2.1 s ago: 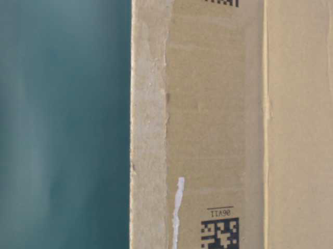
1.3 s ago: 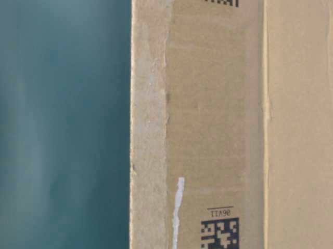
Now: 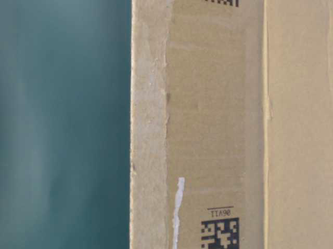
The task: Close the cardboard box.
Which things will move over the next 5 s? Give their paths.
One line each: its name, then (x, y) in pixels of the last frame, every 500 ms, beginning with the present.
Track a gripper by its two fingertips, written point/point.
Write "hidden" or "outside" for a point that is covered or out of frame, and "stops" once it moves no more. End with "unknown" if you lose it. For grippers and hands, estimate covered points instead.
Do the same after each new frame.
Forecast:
left gripper: outside outside (195, 200)/(195, 200) (194, 158)/(194, 158) (196, 120)/(196, 120) (199, 90)/(199, 90) (203, 81)/(203, 81) (205, 82)/(204, 82) (206, 85)/(204, 85) stops

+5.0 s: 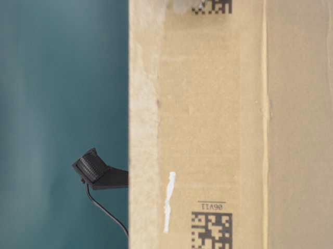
cardboard box: (250, 125) (265, 125) (264, 125) (259, 125) (259, 125) (259, 125) (257, 125) (256, 125) (255, 125) (263, 125) (265, 125)
left gripper: (207, 87)/(204, 86) (207, 87)/(204, 86) (201, 89)/(198, 88) (172, 104)/(169, 103) (144, 122)/(143, 121) (165, 130)/(164, 131) (161, 131)/(161, 133) (157, 136)/(157, 138) (161, 150)/(161, 152) (191, 165)/(191, 167) (201, 167)/(200, 167)
right gripper: outside (225, 29)/(219, 32) (237, 35)/(231, 38) (237, 36)/(231, 39) (237, 37)/(230, 40) (237, 38)/(230, 41) (237, 38)/(230, 41) (237, 38)/(229, 42) (237, 38)/(229, 42) (237, 38)/(229, 42) (232, 42)/(225, 45)

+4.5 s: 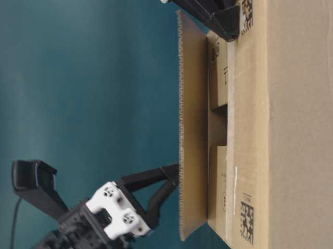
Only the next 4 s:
cardboard box: (263, 125) (266, 125) (268, 125) stops
left gripper: (191, 165)/(191, 168) (202, 167)/(201, 167) (212, 168)/(210, 166) (216, 172)/(212, 169) (200, 185)/(191, 181) (201, 191)/(190, 186) (218, 181)/(209, 178) (224, 177)/(216, 174) (224, 177)/(216, 174)
right gripper: (237, 38)/(229, 42) (232, 42)/(225, 45) (227, 46)/(220, 49) (223, 49)/(216, 52) stops

